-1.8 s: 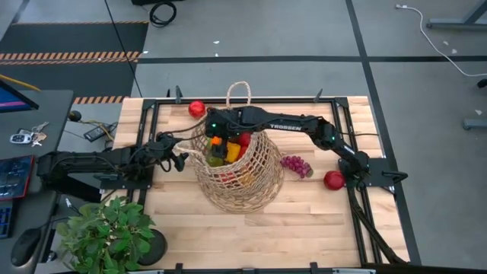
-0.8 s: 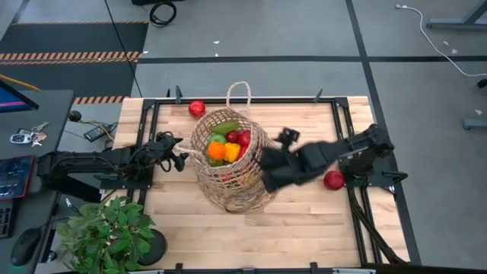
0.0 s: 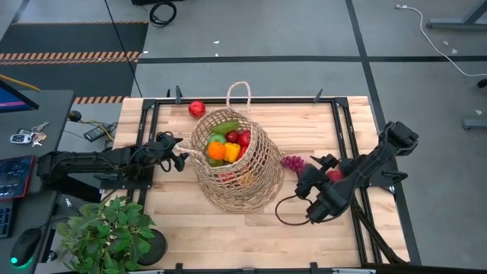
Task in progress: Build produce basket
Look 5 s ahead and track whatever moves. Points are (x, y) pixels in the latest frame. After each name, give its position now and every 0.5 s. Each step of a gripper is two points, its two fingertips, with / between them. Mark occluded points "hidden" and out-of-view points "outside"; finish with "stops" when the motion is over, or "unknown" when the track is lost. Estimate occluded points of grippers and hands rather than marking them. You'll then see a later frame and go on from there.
robot's right gripper: (297, 171)/(311, 156) (300, 183)/(310, 166) (301, 172)/(311, 155) (288, 197)/(286, 175) (299, 181)/(298, 162) (298, 176)/(300, 157) (301, 175)/(305, 156) (339, 184)/(336, 165) (344, 187)/(337, 169) (338, 187)/(332, 169) (331, 189)/(327, 170)

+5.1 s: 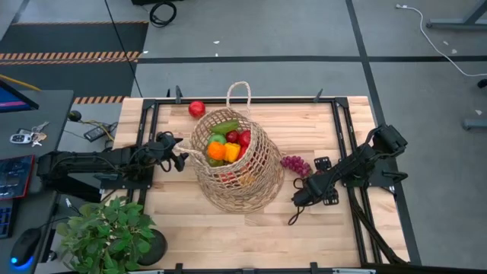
dark red apple: hidden hidden hidden (266, 180) (242, 158) (243, 149) (244, 140) (245, 130) (237, 137) (226, 141) (212, 136)
robot's right gripper: (331, 189)/(327, 170) (329, 187)/(325, 169) (307, 194)/(305, 175) (270, 206)/(266, 183) (242, 177)/(245, 151) (244, 156)/(249, 131) (253, 142)/(245, 127) (247, 140)/(249, 117) (232, 147)/(244, 130) (221, 157)/(228, 138) (210, 148)/(218, 132)

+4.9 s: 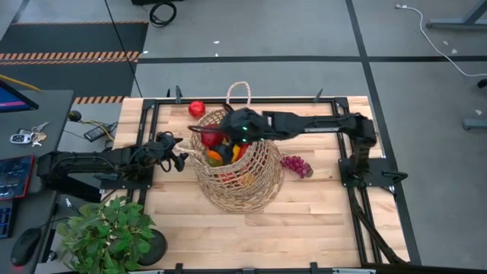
dark red apple: (212, 135) (211, 138) (210, 141) (208, 144) (206, 147) (206, 147) (206, 147) (208, 144) (210, 142) stops
robot's left gripper: (183, 140)/(192, 151) (183, 140)/(192, 151) (183, 140)/(192, 151) (183, 140)/(192, 151) (183, 140)/(192, 151) (183, 140)/(192, 151) (183, 140)/(192, 151) (183, 139)/(193, 150) (184, 127)/(194, 137) (179, 121)/(191, 131) (169, 112)/(184, 120)
robot's right gripper: (210, 150)/(218, 134) (212, 150)/(217, 133) (217, 149)/(220, 132) (217, 145)/(222, 128) (224, 133)/(230, 113) (250, 154)/(256, 132) (272, 166)/(280, 145) (282, 176)/(287, 155) (283, 163)/(290, 143) (282, 145)/(291, 126) (282, 137)/(293, 120)

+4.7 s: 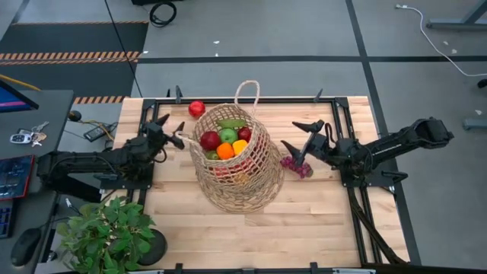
red pomegranate: (197, 109) (197, 109) (197, 109) (197, 109) (197, 109) (197, 109) (205, 107) (205, 105) (198, 105) (200, 106) (208, 107)
robot's left gripper: (170, 115)/(184, 122) (169, 112)/(184, 120) (168, 112)/(182, 120) (180, 113)/(188, 118) (187, 107)/(197, 112) (191, 104)/(203, 113) (193, 109)/(204, 118) (197, 102)/(208, 111) (197, 91)/(207, 98) (201, 80)/(210, 84) (196, 85)/(206, 88)
robot's right gripper: (281, 140)/(292, 122) (282, 137)/(292, 120) (278, 141)/(287, 126) (278, 139)/(288, 124) (278, 139)/(288, 124) (278, 140)/(287, 125) (278, 140)/(286, 125) (278, 140)/(286, 125) (277, 144)/(285, 129) (277, 156)/(279, 140) (280, 169)/(278, 153)

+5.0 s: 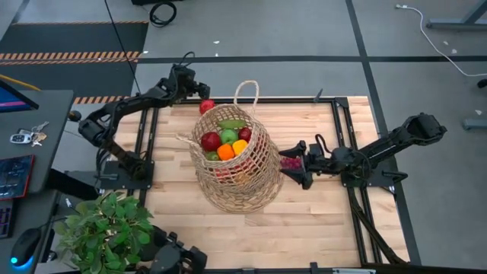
dark red apple: (211, 142) (211, 142) (212, 146) (213, 152) (214, 157) stops
red pomegranate: (208, 107) (205, 110) (202, 117) (199, 126) (195, 132) (191, 124) (189, 112) (200, 100) (210, 112) (215, 125) (219, 132)
orange: (225, 151) (225, 151) (227, 156) (230, 161) (232, 165) stops
robot's left gripper: (196, 85)/(206, 88) (204, 99)/(214, 104) (198, 110)/(211, 118) (192, 118)/(204, 127) (198, 129)/(209, 138) (193, 121)/(205, 130) (190, 105)/(203, 112) (203, 81)/(215, 92) (223, 103)/(224, 122) (230, 116)/(226, 137) (236, 126)/(228, 147)
robot's right gripper: (280, 169)/(278, 153) (281, 169)/(279, 152) (281, 169)/(279, 152) (281, 169)/(279, 152) (283, 173)/(280, 155) (285, 172)/(281, 154) (285, 172)/(281, 154) (285, 172)/(281, 154) (281, 176)/(280, 156) (306, 164)/(302, 145) (306, 170)/(302, 150)

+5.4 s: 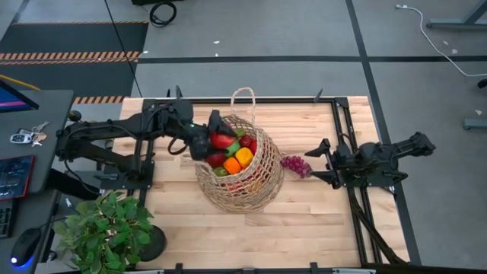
red pomegranate: (222, 138) (225, 129) (224, 129) (225, 131) (230, 136) (237, 141) (236, 144) (233, 147) (230, 150) stops
robot's left gripper: (237, 133)/(229, 148) (238, 135)/(234, 136) (238, 122)/(234, 140) (234, 120)/(237, 129) (231, 110)/(237, 120) (240, 129)/(250, 132) (236, 146)/(245, 155) (237, 146)/(246, 157) (245, 133)/(249, 149) (224, 114)/(229, 133) (201, 120)/(205, 140)

